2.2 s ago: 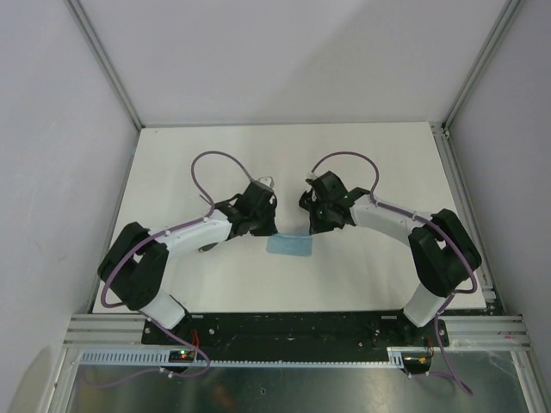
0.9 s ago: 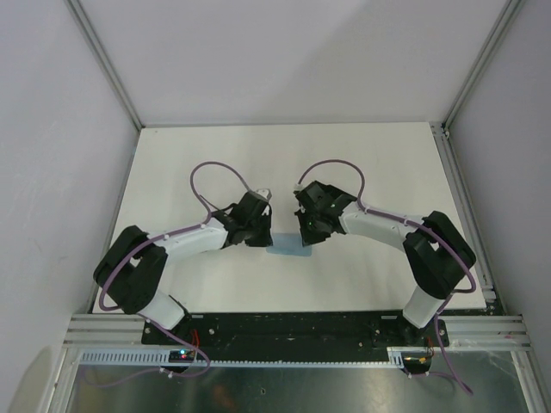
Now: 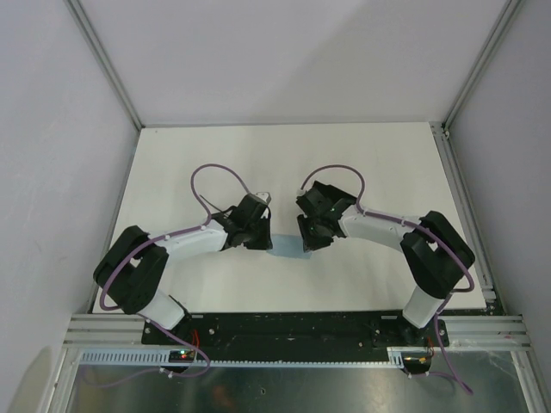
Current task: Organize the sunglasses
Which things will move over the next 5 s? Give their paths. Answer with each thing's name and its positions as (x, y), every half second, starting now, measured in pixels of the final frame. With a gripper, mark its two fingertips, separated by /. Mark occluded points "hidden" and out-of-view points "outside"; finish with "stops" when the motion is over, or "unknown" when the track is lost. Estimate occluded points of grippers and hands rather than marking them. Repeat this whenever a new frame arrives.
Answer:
light blue cloth: (288, 246) (288, 246) (288, 246) (288, 246) (289, 246) (291, 245) (299, 232) (313, 218) (324, 209) (324, 207) (327, 205)
robot's left gripper: (268, 245)/(271, 245) (259, 239)/(268, 239) (260, 234)/(268, 235) (263, 234)/(271, 235) (270, 234)/(273, 234) (274, 233)/(274, 233) (285, 213)/(285, 213) (301, 199)/(301, 199) (310, 190)/(310, 190) stops
robot's right gripper: (305, 249)/(311, 248) (308, 238)/(315, 237) (310, 237)/(314, 236) (309, 240)/(309, 240) (310, 239)/(310, 239) (311, 238)/(311, 238) (321, 227)/(321, 227) (334, 218)/(334, 218) (346, 208)/(346, 208) stops

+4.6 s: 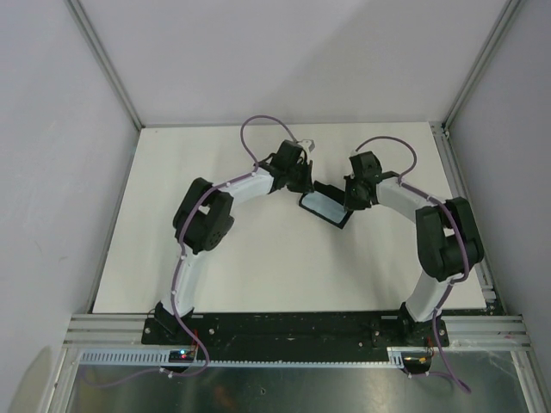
dark sunglasses: (216, 233) (216, 233) (216, 233) (216, 233) (216, 233) (216, 233) (216, 233) (216, 233) (220, 235) (236, 243) (256, 246)
robot's left gripper: (313, 190)/(313, 190) (313, 190)/(313, 190) (314, 191)/(314, 191) (313, 189)/(319, 190) (308, 180)/(319, 181) (280, 168)/(292, 167) (235, 207)/(252, 204) (211, 220)/(240, 220) (214, 237)/(235, 238) (245, 239)/(257, 241) (259, 217)/(275, 218)
robot's right gripper: (347, 208)/(347, 208) (349, 206)/(349, 206) (349, 207)/(349, 207) (348, 207)/(351, 208) (342, 207)/(345, 207) (329, 214)/(331, 214) (319, 211)/(322, 211) (308, 202)/(312, 201) (306, 203)/(309, 203) (313, 203)/(316, 202) (313, 227)/(315, 227)

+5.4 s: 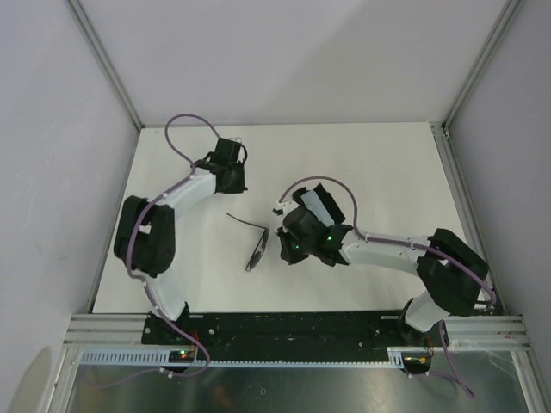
dark sunglasses: (256, 246) (256, 246) (248, 243) (247, 239) (250, 238) (251, 238) (253, 240) (265, 228) (292, 189) (306, 180) (314, 183)
robot's left gripper: (240, 190)/(240, 190) (236, 204)/(236, 204) (239, 228)/(239, 228) (245, 237)/(248, 237) (242, 218)/(258, 218) (249, 227)/(268, 230) (257, 235)/(262, 236) (273, 227)/(275, 227) (299, 181)/(301, 180) (314, 171)/(315, 169) (319, 175)/(320, 174)
robot's right gripper: (282, 256)/(282, 256) (271, 261)/(271, 261) (254, 249)/(254, 249) (254, 246)/(254, 246) (274, 234)/(274, 234) (295, 224)/(295, 224) (300, 221)/(300, 221) (308, 221)/(314, 221) (305, 209)/(314, 209) (311, 188)/(319, 188) (314, 183)/(318, 183)

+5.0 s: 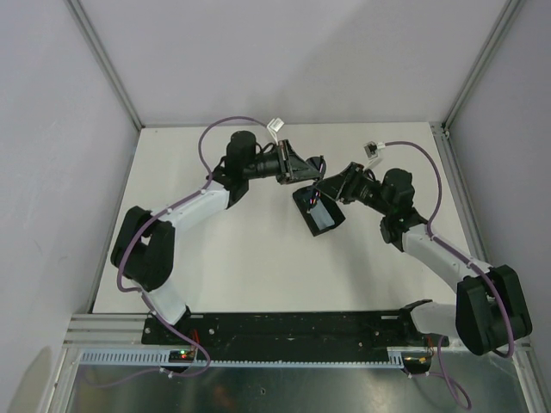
dark sunglasses: (314, 183) (315, 184) (332, 184) (330, 191) (326, 195) (321, 201) (318, 205) (317, 207) (315, 208) (311, 211) (310, 213)
robot's left gripper: (319, 175)/(320, 174) (318, 178)/(324, 173) (293, 175)/(302, 169) (283, 211)/(294, 206) (285, 218)/(295, 213) (290, 213)/(296, 210) (293, 211)/(297, 209) stops
robot's right gripper: (314, 183)/(318, 183) (316, 184)/(317, 184) (334, 186)/(336, 186) (333, 191)/(335, 191) (328, 195)/(330, 195) (322, 202)/(324, 202) (320, 204)/(322, 204) (319, 206)/(321, 206) (317, 207)/(319, 208) (312, 210)/(314, 211) (309, 214)/(311, 215)

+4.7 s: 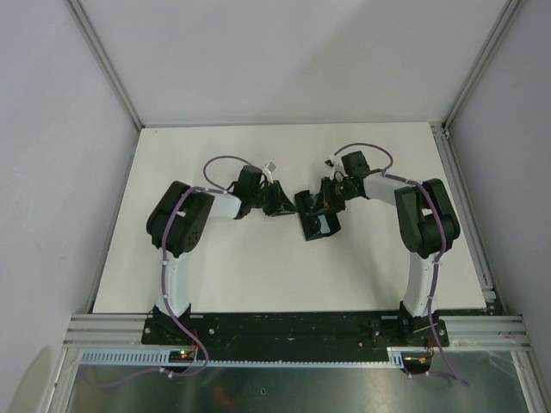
robot's right gripper: (311, 214)/(313, 214) (309, 214)/(311, 215) (308, 212)/(313, 213) (309, 212)/(317, 214) (314, 208)/(320, 209) (317, 211)/(317, 211) (315, 212)/(316, 212) (318, 203)/(323, 204) (344, 200)/(348, 201) (327, 214)/(329, 215) (317, 214)/(319, 215)

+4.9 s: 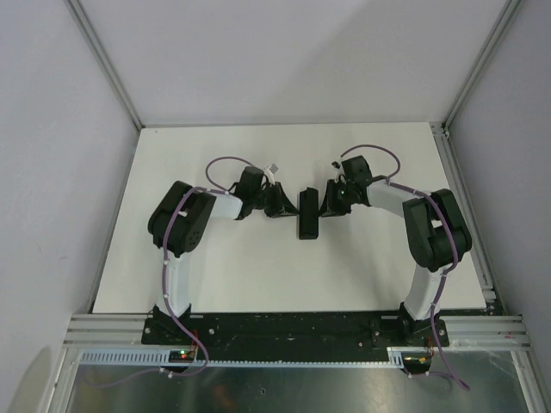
robot's left gripper: (297, 213)/(299, 212) (298, 213)/(299, 212) (300, 215)/(301, 214) (300, 215)/(301, 214) (299, 214)/(300, 213) (296, 209)/(297, 208) (285, 200)/(286, 199) (293, 203)/(293, 203) (295, 209)/(295, 209) stops
robot's right gripper: (318, 214)/(320, 215) (318, 217)/(320, 217) (326, 220)/(330, 222) (316, 211)/(320, 213) (314, 213)/(315, 214) (304, 216)/(305, 216) (303, 215)/(303, 215) (303, 215)/(303, 215) (304, 215)/(304, 215) (305, 199)/(305, 199) (304, 208)/(304, 208)

